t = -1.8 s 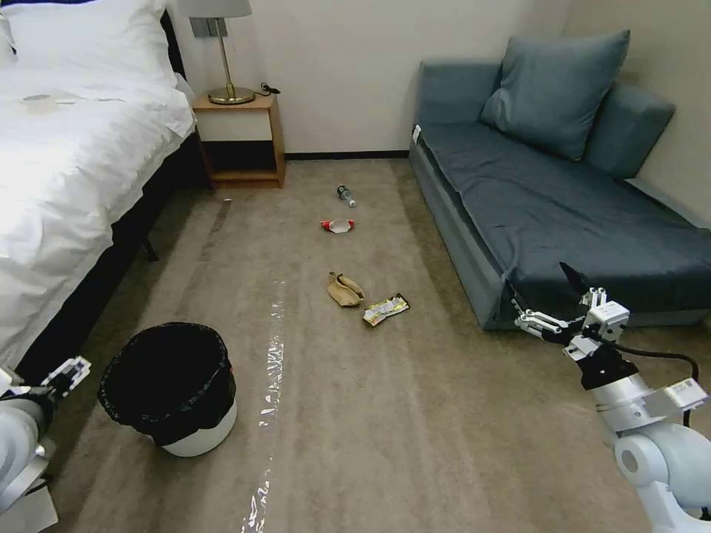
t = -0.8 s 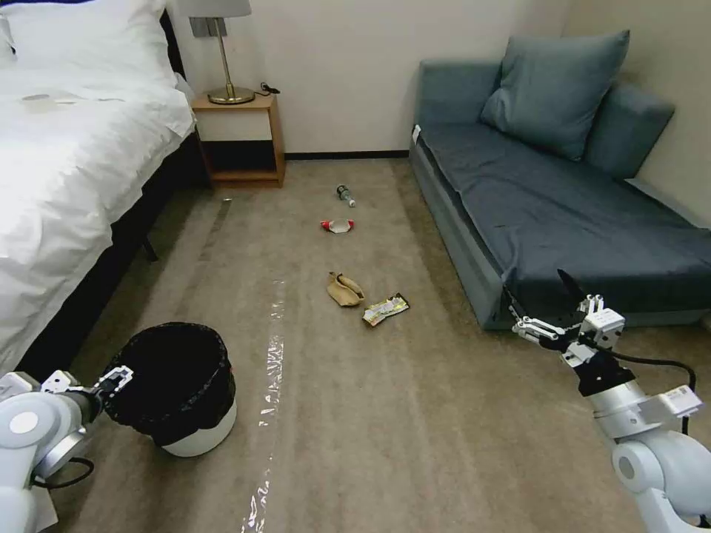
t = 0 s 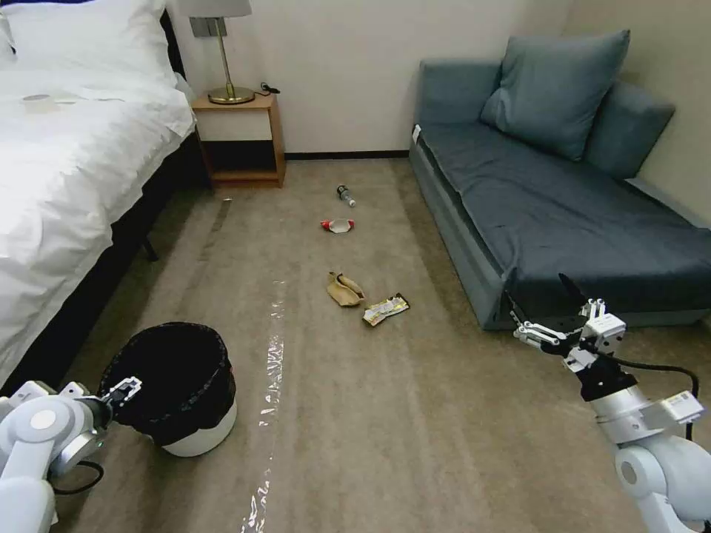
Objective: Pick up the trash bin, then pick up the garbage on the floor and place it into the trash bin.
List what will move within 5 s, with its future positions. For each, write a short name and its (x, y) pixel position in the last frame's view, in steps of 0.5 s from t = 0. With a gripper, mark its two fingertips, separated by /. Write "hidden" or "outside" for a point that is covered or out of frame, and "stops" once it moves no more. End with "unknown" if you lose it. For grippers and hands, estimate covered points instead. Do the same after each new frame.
white trash bin with black liner: (170, 388) (170, 388) (173, 385) (164, 361) (155, 336) (151, 324) stops
robot's left gripper: (106, 428)/(142, 386) (117, 419)/(138, 393) (129, 410)/(132, 406) (132, 393)/(132, 393) (102, 331)/(103, 331) (96, 338)/(96, 338) stops
robot's right gripper: (561, 277)/(508, 295) (560, 278)/(506, 296) (561, 277)/(507, 296) (570, 273)/(515, 292) (604, 273)/(548, 274) (620, 270)/(563, 268) (616, 265)/(557, 266) (611, 265)/(553, 267) (601, 269)/(545, 272) (593, 271)/(538, 275) (586, 272)/(532, 277)

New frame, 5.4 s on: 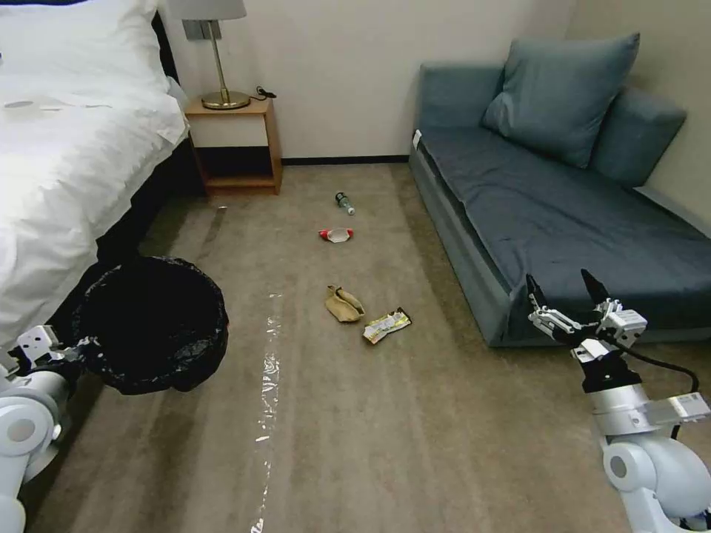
white trash bin with black liner: (151, 325) (151, 325) (150, 324) (150, 324) (150, 323) (151, 322) (151, 321) (152, 320) (160, 320) (167, 322) (171, 323)
yellow snack wrapper: (387, 325) (388, 338) (389, 350) (391, 364) (395, 382) (397, 403) (400, 428) (403, 449) (404, 455) stops
brown paper bag: (344, 304) (344, 315) (344, 326) (344, 339) (345, 355) (345, 374) (345, 395) (346, 413) (347, 419) stops
robot's left gripper: (98, 337)/(99, 337) (98, 338)/(98, 338) (97, 338)/(98, 337) (97, 337)/(98, 337) (96, 337)/(97, 336) (97, 336)/(98, 335) (95, 335)/(96, 334) (96, 334)/(96, 334) (97, 332)/(98, 331) (116, 337)/(116, 336) (123, 339)/(123, 339)
robot's right gripper: (584, 272)/(531, 278) (582, 271)/(528, 278) (582, 270)/(528, 278) (581, 271)/(527, 279) (578, 271)/(524, 280) (576, 272)/(522, 282) (572, 272)/(519, 283) (568, 273)/(514, 286) (507, 302)/(468, 340) (424, 389)/(432, 436) (401, 403)/(424, 443)

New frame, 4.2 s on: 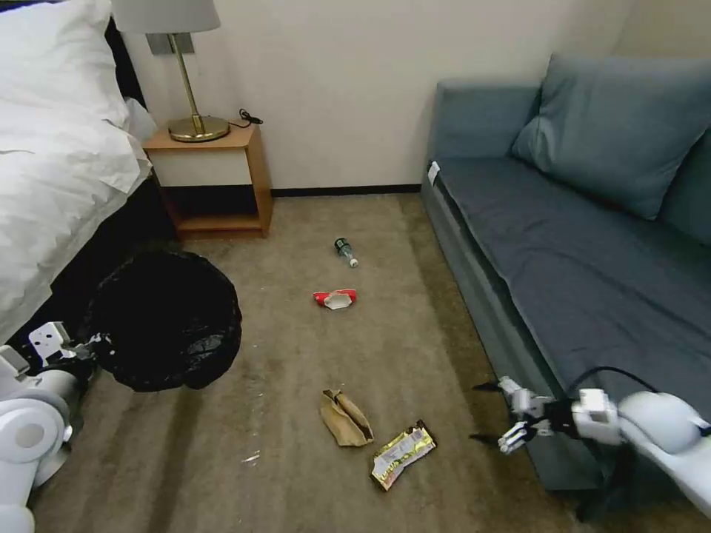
white trash bin with black liner: (164, 321) (169, 322) (173, 323) (178, 324) (181, 324) (183, 324) (184, 322) (187, 321) (188, 319) (191, 318) (195, 317)
yellow snack wrapper: (404, 455) (404, 455) (404, 455) (404, 455) (404, 455) (404, 455) (404, 455) (404, 455) (399, 455) (394, 450) (397, 436)
robot's left gripper: (109, 330)/(110, 330) (122, 336)/(123, 336) (122, 337)/(122, 337) (121, 336)/(121, 335) (124, 333)/(125, 333) (124, 334)/(125, 333) (125, 330)/(126, 330) (130, 330)/(131, 329) (130, 330)/(131, 329) (132, 326)/(133, 326) (136, 324)/(137, 323)
robot's right gripper: (486, 371)/(477, 419) (400, 400)/(418, 443) (403, 410)/(428, 449) (403, 422)/(430, 458) (400, 422)/(425, 457) (397, 423)/(423, 457) (408, 425)/(432, 457) (407, 425)/(432, 460) (404, 432)/(422, 457) (403, 431)/(412, 447) (418, 431)/(418, 431)

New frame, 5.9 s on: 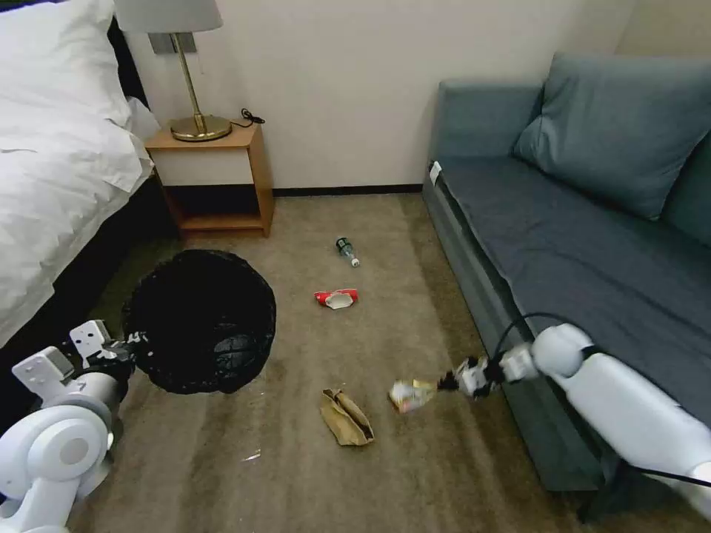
white trash bin with black liner: (201, 321) (212, 326) (223, 332) (235, 336) (242, 339) (240, 338) (244, 338) (209, 330) (203, 324) (203, 322) (208, 326)
yellow snack wrapper: (416, 393) (362, 290) (283, 245) (196, 285) (176, 312) (194, 318) (262, 364) (226, 361) (223, 355) stops
robot's left gripper: (146, 330)/(147, 330) (165, 333)/(165, 332) (170, 336)/(171, 336) (180, 338)/(181, 338) (189, 341)/(189, 340) (186, 339)/(186, 338) (189, 338)/(189, 338) (155, 336)/(155, 336) (147, 331)/(147, 330) stops
robot's right gripper: (441, 387)/(441, 387) (447, 258)/(447, 258) (327, 250)/(327, 250) (256, 289)/(256, 289) (229, 314)/(229, 314) (247, 318)/(247, 318) (257, 302)/(259, 320) (311, 197)/(301, 244) (416, 234)/(389, 255) (394, 307)/(365, 319) (356, 373)/(324, 386)

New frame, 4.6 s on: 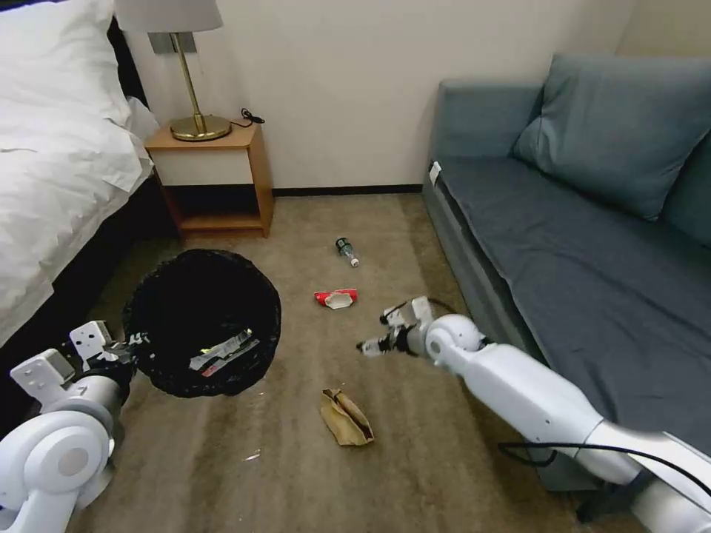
white trash bin with black liner: (203, 322) (209, 326) (214, 328) (219, 329) (220, 328) (221, 328) (222, 328) (224, 328) stops
yellow snack wrapper: (224, 352) (228, 355) (233, 355) (238, 356) (238, 355) (240, 355) (241, 356) stops
brown paper bag: (347, 419) (347, 419) (347, 419) (347, 419) (347, 421) (347, 420) (350, 411) (353, 403) (343, 355) (315, 249) (265, 223)
robot's left gripper: (146, 330)/(146, 330) (151, 334)/(152, 333) (158, 334)/(159, 334) (162, 335)/(163, 334) (163, 334)/(164, 334) (165, 333)/(165, 333) (165, 333)/(165, 333) (167, 335)/(168, 334) stops
robot's right gripper: (389, 329)/(359, 340) (352, 377)/(321, 391) (366, 397)/(336, 414) (368, 398)/(339, 416) (371, 401)/(343, 419) (365, 407)/(342, 422) (355, 414)/(346, 420) (352, 414)/(352, 414) (382, 370)/(382, 370) (431, 189)/(431, 189) (255, 221)/(255, 221)

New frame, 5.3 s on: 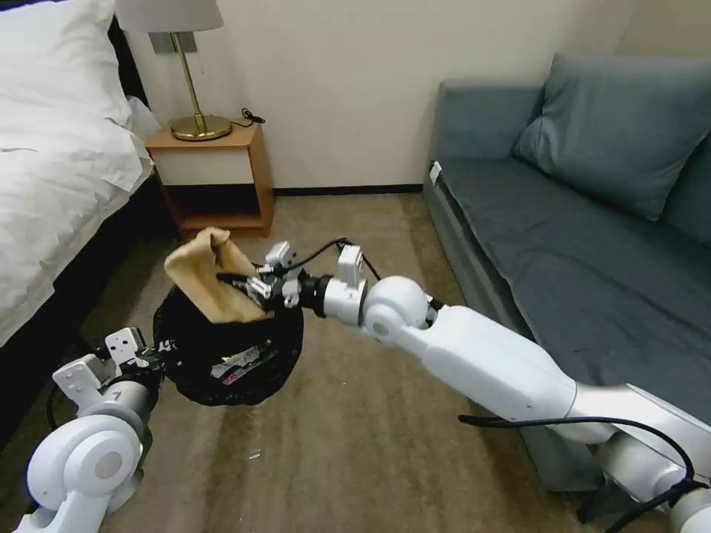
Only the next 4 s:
white trash bin with black liner: (229, 333) (234, 336) (236, 336) (232, 340) (225, 347) (220, 355) stops
yellow snack wrapper: (244, 362) (248, 365) (250, 366) (249, 370) (244, 376) (242, 385) stops
brown paper bag: (216, 279) (220, 319) (241, 352) (246, 369) (241, 374) (240, 382) (246, 389) (246, 386) (246, 383)
robot's left gripper: (174, 337)/(174, 337) (180, 340)/(181, 340) (184, 341)/(185, 340) (172, 341)/(172, 341) (169, 346)/(170, 346) (162, 362)/(163, 362) (171, 376)/(172, 375) (170, 371)/(170, 371) (168, 369)/(169, 368)
robot's right gripper: (222, 272)/(222, 272) (228, 316)/(228, 316) (232, 309)/(220, 326) (303, 209)/(271, 237) (505, 200)/(459, 213) (545, 261)/(493, 273) (529, 277)/(479, 288) (513, 280)/(465, 294) (509, 283)/(461, 298)

